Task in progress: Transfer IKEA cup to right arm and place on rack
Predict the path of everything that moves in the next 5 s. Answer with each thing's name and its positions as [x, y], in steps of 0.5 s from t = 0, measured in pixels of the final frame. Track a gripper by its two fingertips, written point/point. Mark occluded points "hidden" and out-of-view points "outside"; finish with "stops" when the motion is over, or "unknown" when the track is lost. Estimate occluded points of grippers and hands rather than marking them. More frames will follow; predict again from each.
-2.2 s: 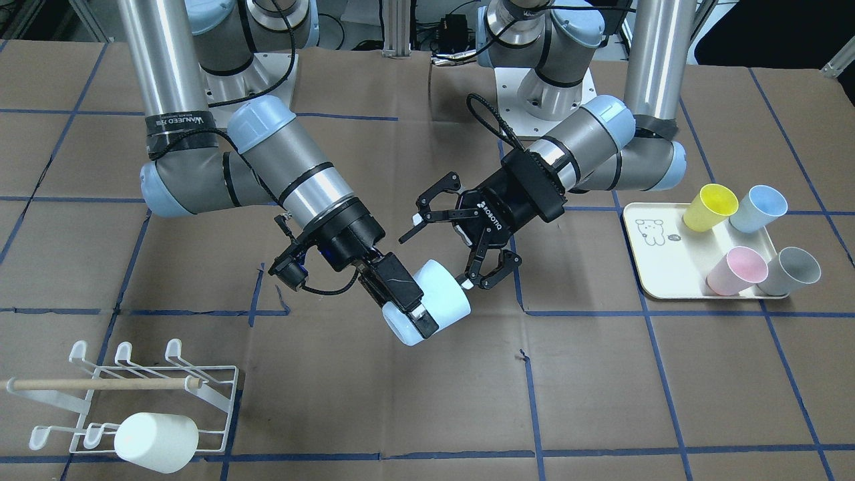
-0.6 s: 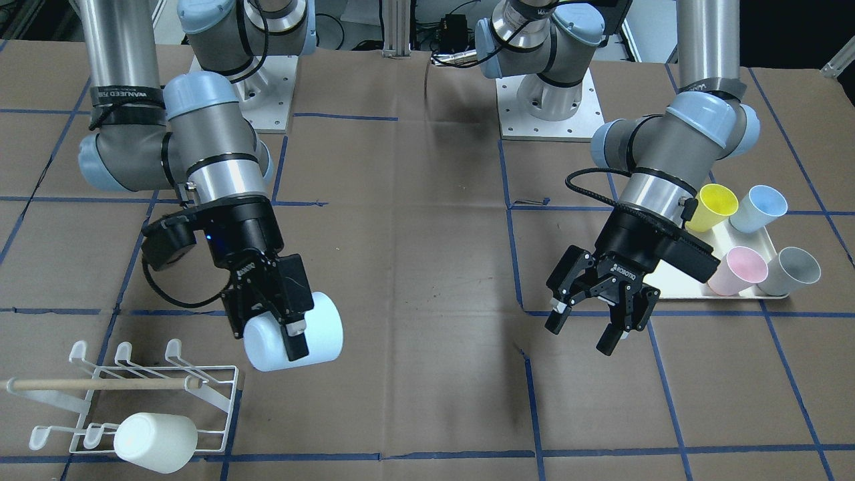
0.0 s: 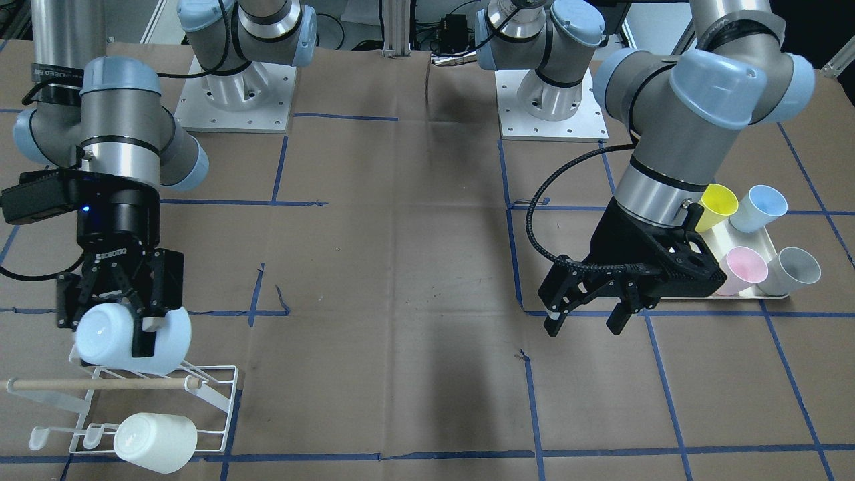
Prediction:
light blue cup: [134, 338] [56, 357] [12, 381] [0, 410] [7, 435] [13, 438] [19, 438] [25, 438] [41, 444] [57, 448] [61, 444]
robot's left gripper: [610, 332]/[553, 333] [615, 245]/[556, 252] [623, 210]/[562, 216] [629, 202]/[567, 205] stops
robot's right gripper: [145, 358]/[100, 367] [43, 377]/outside outside outside outside [9, 460]/outside [17, 462]/outside [27, 465]/outside [29, 464]/outside [37, 457]/outside [13, 451]/outside

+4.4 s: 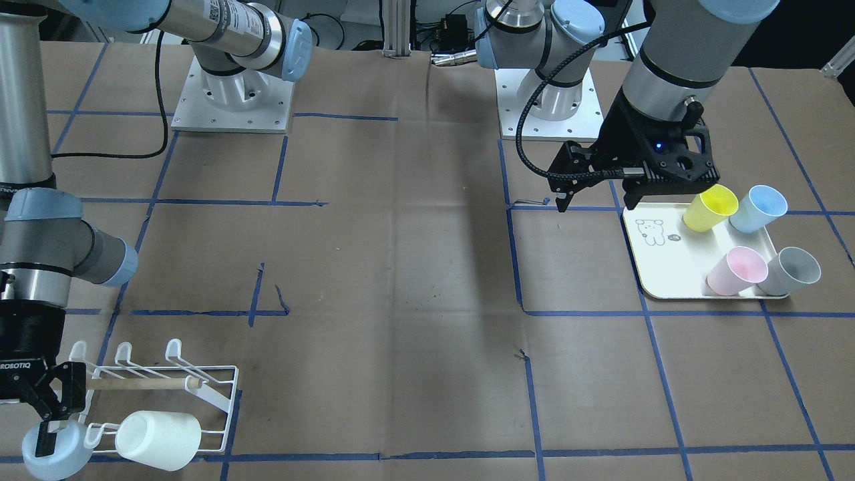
robot's right gripper: [38, 457]/outside [18, 453]/outside outside [39, 349]/outside [118, 270]/[51, 281] [157, 217]/[99, 217] [229, 168]/[172, 172] [271, 130]/[212, 137] [254, 128]/[190, 132] [253, 132]/[189, 135] [250, 143]/[185, 143]

